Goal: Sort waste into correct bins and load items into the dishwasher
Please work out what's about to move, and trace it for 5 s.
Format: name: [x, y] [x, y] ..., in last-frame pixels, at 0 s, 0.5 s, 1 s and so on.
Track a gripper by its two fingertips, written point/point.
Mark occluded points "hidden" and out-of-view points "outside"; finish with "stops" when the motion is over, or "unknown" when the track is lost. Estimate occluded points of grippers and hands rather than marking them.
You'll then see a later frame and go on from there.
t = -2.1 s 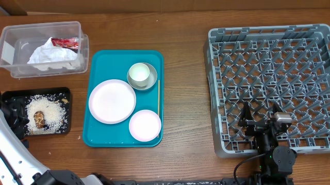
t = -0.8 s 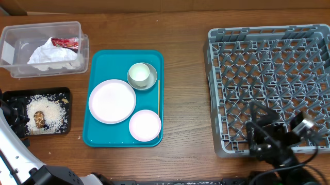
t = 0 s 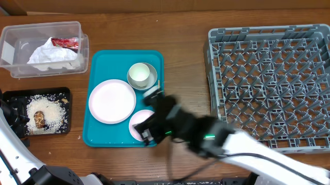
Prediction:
small pink bowl: [145, 125] [145, 125] [145, 125] [146, 124] [156, 115] [204, 71] [240, 46] [257, 47] [274, 51] [291, 69] [283, 65]
robot's right gripper: [136, 127]/[158, 108] [117, 140]/[136, 121] [118, 137]/[137, 122] [130, 134]/[139, 128] [132, 132]/[132, 132] [156, 90]/[156, 90] [240, 30]/[240, 30] [235, 40]/[235, 40] [291, 45]/[291, 45] [296, 61]/[296, 61] [291, 58]/[291, 58]

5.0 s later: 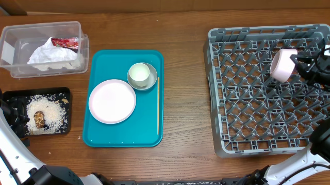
small pink bowl: [283, 65] [288, 72] [291, 80] [288, 82] [289, 83] [290, 85] stops
robot's right gripper: [291, 58]/[291, 58] [301, 64]/[300, 66] [323, 73]/[324, 78] [299, 64]/[301, 66] [294, 83]/[294, 83] [308, 81]/[308, 81] [240, 56]/[247, 60] [157, 87]/[175, 85] [147, 106]/[159, 103] [150, 108]/[162, 107] [151, 108]/[161, 107]

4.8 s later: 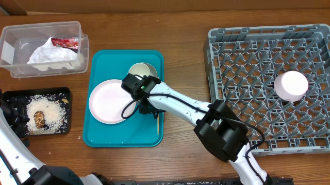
large pink plate: [112, 101] [112, 101] [112, 101] [112, 101] [114, 103] [116, 105] [121, 106] [159, 79] [196, 51] [232, 26] [240, 29]
robot's right gripper: [151, 108]/[161, 107] [151, 109]/[160, 107] [135, 84]/[149, 82] [131, 95]/[144, 94] [123, 112]/[134, 113] [128, 114]/[138, 116] [138, 121]/[144, 122] [142, 124]/[142, 124] [159, 90]/[159, 90] [265, 42]/[265, 42] [276, 42]/[276, 42]

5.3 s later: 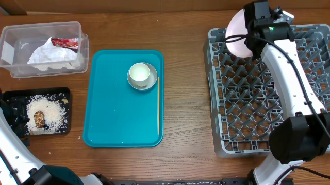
large pink plate: [245, 32] [236, 35] [228, 38] [225, 45] stops
robot's right gripper: [268, 45]/[269, 45] [260, 51]/[260, 51] [244, 47]/[245, 47] [234, 55]/[244, 58] [203, 38]/[231, 46] [163, 45]/[188, 47] [126, 86]/[146, 74] [126, 85]/[138, 75] [127, 84]/[137, 76] [132, 84]/[136, 80] [133, 75]/[133, 75]

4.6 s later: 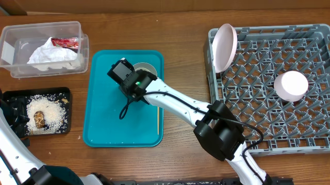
white cup: [142, 77] [143, 67] hidden hidden [306, 71] [296, 76] [279, 84] [263, 93] [253, 101] [252, 108] [255, 111]
robot's right gripper: [135, 83]/[137, 82] [136, 73]/[136, 73] [199, 42]/[199, 42] [300, 52]/[300, 52] [306, 53]/[306, 53] [313, 78]/[313, 78] [289, 89]/[289, 89] [267, 86]/[267, 86] [261, 97]/[261, 97] [260, 103]/[260, 103] [264, 102]/[264, 102]

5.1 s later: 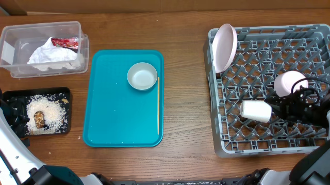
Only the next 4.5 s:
white cup: [256, 111] [260, 113] [262, 116] [262, 118] [263, 119] [263, 120] [264, 121] stops
robot's right gripper: [265, 102]/[265, 102] [275, 112]/[275, 112] [289, 105]/[289, 105] [260, 98]/[260, 98] [258, 108]/[258, 108] [264, 111]/[264, 111] [276, 115]/[276, 115] [272, 114]/[272, 114] [276, 121]/[276, 121] [259, 90]/[263, 93]

